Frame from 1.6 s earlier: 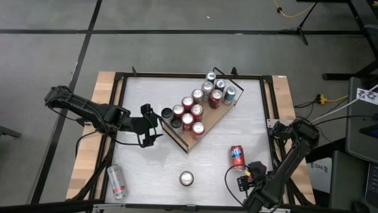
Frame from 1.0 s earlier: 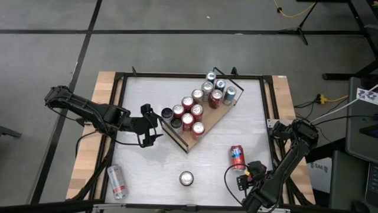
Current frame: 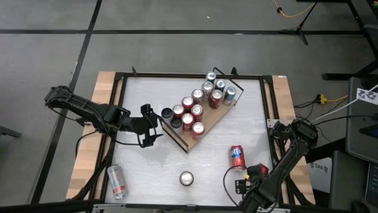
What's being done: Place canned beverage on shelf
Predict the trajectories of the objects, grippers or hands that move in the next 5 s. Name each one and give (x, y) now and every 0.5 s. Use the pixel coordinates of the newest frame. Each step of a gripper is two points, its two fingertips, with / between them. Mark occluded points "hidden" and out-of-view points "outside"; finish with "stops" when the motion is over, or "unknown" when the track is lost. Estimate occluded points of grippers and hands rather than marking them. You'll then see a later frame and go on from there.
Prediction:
dark red soda can: (258, 175) (257, 173) (255, 172) (252, 169) (249, 166) (247, 165) (243, 157) (235, 146) (230, 142) (225, 140) (212, 141)
red soda can with blue logo: (237, 158) (237, 158) (237, 158) (234, 158) (230, 157) (225, 157) (218, 157) (210, 157) (202, 157) (198, 157) (198, 157)
robot's left gripper: (162, 118)/(163, 134) (162, 118)/(163, 134) (162, 118)/(163, 134) (162, 118)/(163, 134) (162, 118)/(163, 134) (162, 118)/(163, 134) (163, 118)/(164, 134) (173, 117)/(174, 134) (183, 121)/(181, 140) (199, 125)/(197, 144) (204, 127)/(201, 145)
robot's right gripper: (246, 186)/(264, 186) (250, 180)/(268, 183) (248, 178)/(265, 181) (241, 174)/(258, 172) (239, 172)/(255, 170) (240, 172)/(255, 171) (238, 166)/(250, 165) (226, 152)/(236, 145) (222, 148)/(231, 138) (220, 148)/(230, 137) (210, 149)/(218, 137)

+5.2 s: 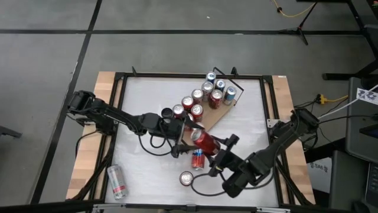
dark red soda can: (205, 141) (201, 143) (199, 144) (200, 139) (208, 127) (217, 114) (215, 110) stops
robot's left gripper: (204, 129)/(200, 147) (203, 135)/(198, 154) (203, 137)/(199, 150) (203, 133)/(200, 146) (208, 116)/(211, 128) (223, 104)/(229, 114) (215, 100)/(223, 107) (213, 99)/(221, 106) stops
robot's right gripper: (204, 149)/(212, 137) (198, 150)/(204, 137) (198, 153)/(204, 138) (207, 155)/(211, 138) (230, 144)/(234, 128) (238, 142)/(240, 126) (234, 135)/(238, 121) (228, 120)/(235, 109) (223, 121)/(231, 110) (221, 122)/(229, 112) (220, 123)/(229, 112)

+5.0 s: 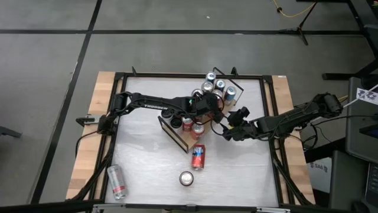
robot's left gripper: (212, 101)/(221, 108) (212, 101)/(221, 108) (212, 101)/(221, 108) (212, 101)/(221, 109) (212, 102)/(222, 110) (214, 102)/(224, 111) (215, 100)/(225, 108) (211, 91)/(219, 103) (209, 89)/(215, 104) stops
robot's right gripper: (220, 123)/(229, 112) (220, 123)/(228, 112) (217, 123)/(226, 113) (215, 123)/(223, 113) (215, 123)/(223, 113) (215, 123)/(223, 113) (215, 123)/(224, 113) (215, 123)/(223, 113) (214, 128)/(221, 116) stops

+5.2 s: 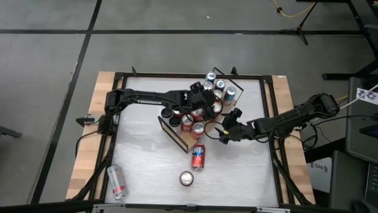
robot's left gripper: (208, 92)/(214, 105) (207, 96)/(213, 110) (206, 94)/(212, 108) (207, 96)/(212, 109) (208, 99)/(213, 111) (209, 98)/(214, 110) (206, 92)/(212, 104) (206, 95)/(211, 107) (204, 94)/(210, 106) (197, 89)/(202, 102) (171, 95)/(178, 108)
robot's right gripper: (215, 127)/(221, 115) (214, 123)/(222, 111) (215, 130)/(221, 118) (214, 126)/(220, 114) (215, 122)/(222, 110) (216, 131)/(220, 118) (217, 138)/(219, 124) (215, 130)/(220, 117) (216, 124)/(223, 111) (220, 130)/(224, 117) (215, 133)/(218, 120)

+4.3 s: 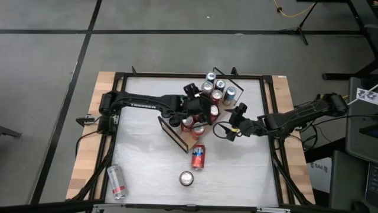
robot's left gripper: (202, 92)/(208, 104) (183, 92)/(189, 106) (168, 99)/(175, 112) (168, 99)/(175, 112) (165, 113)/(172, 125) (159, 141)/(168, 152) (150, 162)/(161, 170) (119, 187)/(134, 190) (111, 191)/(126, 195) (109, 188)/(123, 192) (113, 184)/(126, 188)
robot's right gripper: (219, 123)/(225, 110) (218, 135)/(221, 122) (212, 128)/(217, 115) (210, 122)/(215, 109) (214, 126)/(219, 113) (216, 128)/(219, 115) (216, 132)/(218, 119) stops

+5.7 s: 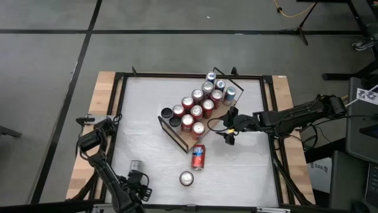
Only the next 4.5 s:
tall silver can: (135, 176) (139, 175) (157, 167) (164, 165) (169, 164) (176, 161) (198, 144) (219, 128) stops
robot's left gripper: (128, 179)/(141, 184) (134, 176)/(146, 180) (152, 167)/(160, 170) (162, 164)/(169, 168) (164, 166)/(171, 172) (168, 158)/(175, 168) (193, 140)/(197, 151) (214, 122)/(214, 133) (218, 122)/(217, 133) (217, 123)/(217, 133)
robot's right gripper: (216, 132)/(218, 119) (216, 132)/(218, 119) (217, 138)/(217, 124) (215, 142)/(213, 129) (211, 139)/(209, 124) (210, 140)/(205, 124) (214, 138)/(209, 121) (241, 126)/(237, 110) (244, 116)/(243, 107) (237, 128)/(235, 118)

